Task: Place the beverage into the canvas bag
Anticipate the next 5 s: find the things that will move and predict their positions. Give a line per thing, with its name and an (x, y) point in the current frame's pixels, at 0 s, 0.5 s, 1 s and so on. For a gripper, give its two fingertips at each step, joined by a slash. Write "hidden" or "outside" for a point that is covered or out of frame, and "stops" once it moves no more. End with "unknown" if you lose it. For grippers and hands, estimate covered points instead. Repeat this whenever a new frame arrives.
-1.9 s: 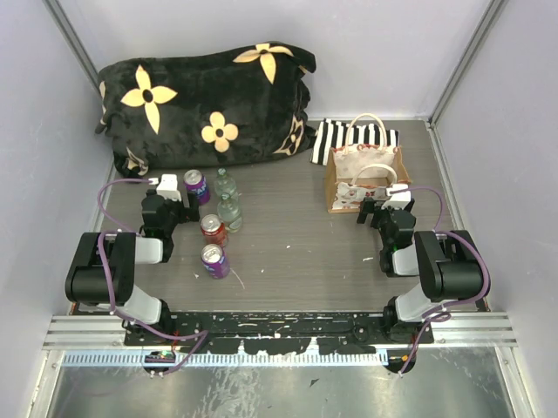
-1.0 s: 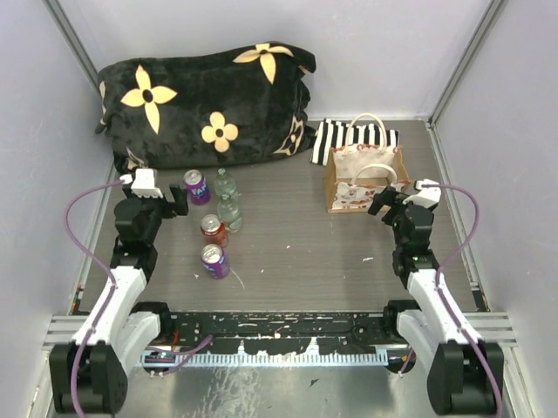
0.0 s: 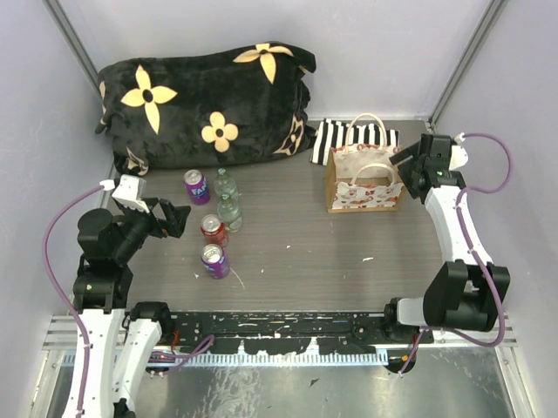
canvas bag: (366, 178) (365, 178) (363, 172) (334, 200) (314, 229) (295, 234) (289, 227) stops
robot's left gripper: (158, 199)/(189, 205) (162, 203)/(191, 209) (163, 208)/(192, 215) (162, 207)/(192, 217) (164, 213)/(193, 223) (164, 218)/(193, 228) (164, 219)/(193, 230) (168, 204)/(196, 211) (195, 174)/(220, 182) (204, 161)/(226, 166) (211, 168)/(232, 174)
robot's right gripper: (394, 161)/(408, 183) (389, 180)/(401, 201) (398, 172)/(400, 175) (366, 189)/(370, 190) (334, 209)/(338, 208) (310, 212)/(313, 210) (290, 203)/(312, 195) (296, 175)/(322, 168) (307, 181)/(335, 174) (316, 180)/(346, 175) (317, 181)/(348, 177)

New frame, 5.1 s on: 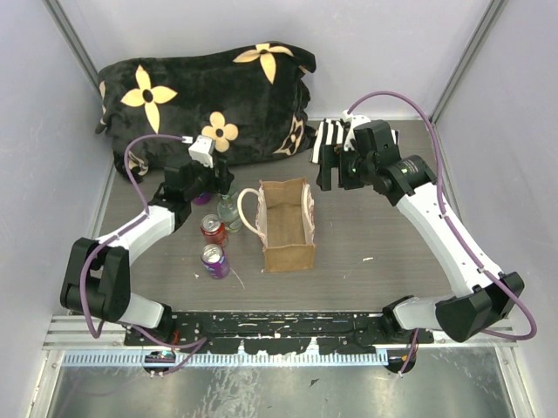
clear glass bottle: (226, 186) (226, 186) (226, 186) (222, 183) (225, 159) (255, 145) (288, 180) (291, 199) (294, 203) stops
robot's left gripper: (212, 169)/(233, 174) (218, 168)/(233, 172) (221, 167)/(229, 168) (220, 163)/(228, 165) (221, 138)/(229, 140) (250, 110)/(258, 114) (293, 147)/(300, 153) (296, 172)/(303, 177) (299, 177)/(306, 181) (298, 182)/(305, 186) (300, 182)/(307, 186)
robot's right gripper: (318, 181)/(348, 177) (321, 182)/(352, 178) (321, 182)/(352, 178) (320, 183)/(352, 180) (321, 186)/(354, 183) (322, 192)/(354, 189) (322, 192)/(354, 190) (324, 198)/(356, 197) (325, 203)/(356, 203) stops

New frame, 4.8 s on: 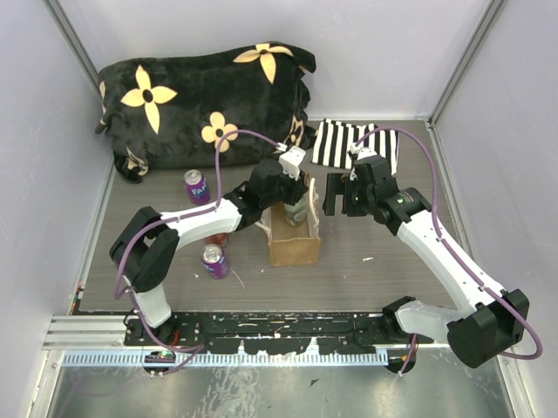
clear glass bottle: hidden hidden hidden hidden hidden (229, 213) (229, 213) (230, 213) (231, 213) (231, 212) (234, 191)
robot's left gripper: (299, 182)/(306, 186) (303, 182)/(310, 187) (301, 177)/(308, 181) (292, 168)/(315, 182) (286, 159)/(312, 175) (228, 144)/(258, 152) (210, 187)/(238, 196) (217, 193)/(241, 202) (227, 194)/(234, 197) (226, 194)/(234, 197) (228, 172)/(236, 175)

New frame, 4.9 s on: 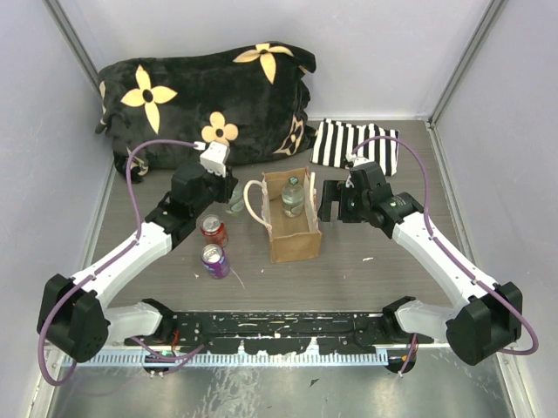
clear glass bottle: (233, 196) (242, 151) (265, 153) (271, 186) (272, 199) (273, 207) (276, 209) stops
robot's left gripper: (227, 175)/(235, 178) (237, 129)/(245, 132) (259, 129)/(267, 133) (268, 162)/(275, 166) (268, 176)/(276, 180) (271, 183)/(279, 187) (272, 184)/(279, 188) (277, 190)/(285, 193) (273, 187)/(291, 197) (273, 183)/(294, 195) (216, 108)/(245, 114)

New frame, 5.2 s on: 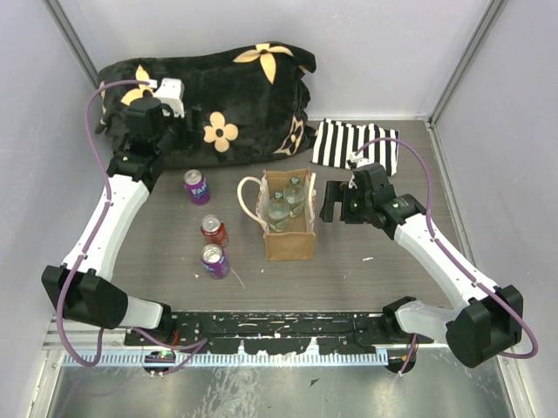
purple soda can: (197, 187) (197, 187) (197, 187) (197, 187) (197, 188) (214, 173) (258, 139) (290, 178) (300, 198) (303, 210) (302, 217)
robot's left gripper: (174, 127)/(205, 131) (183, 169)/(210, 176) (183, 178)/(210, 186) (183, 176)/(209, 184) (188, 175)/(205, 181) (189, 151)/(207, 158) (249, 121)/(266, 136) (289, 160)/(302, 178) (293, 181)/(304, 198) (296, 192)/(307, 208) (297, 197)/(307, 213)
robot's right gripper: (322, 214)/(351, 215) (321, 216)/(350, 217) (324, 217)/(353, 219) (327, 216)/(356, 218) (328, 216)/(357, 218) (328, 218)/(357, 220) (329, 219)/(357, 221) (334, 217)/(363, 220) (337, 220)/(366, 223) (339, 222)/(369, 225) (342, 222)/(371, 226)

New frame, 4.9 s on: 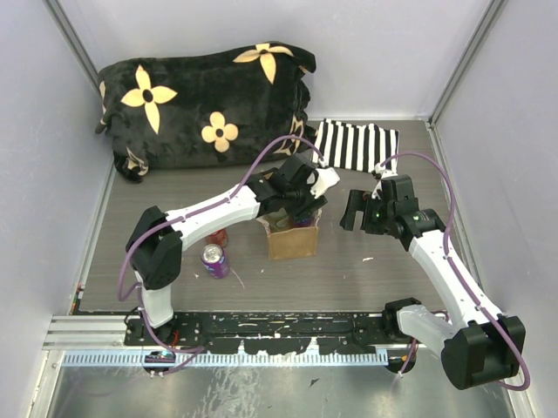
robot's left gripper: (297, 196)/(307, 213) (296, 198)/(306, 214) (299, 184)/(315, 208) (299, 182)/(312, 201) (304, 189)/(305, 190) (303, 213)/(303, 213) (309, 206)/(309, 206) (302, 195)/(302, 195) (299, 190)/(311, 207) (282, 157)/(305, 181) (191, 191)/(217, 208)

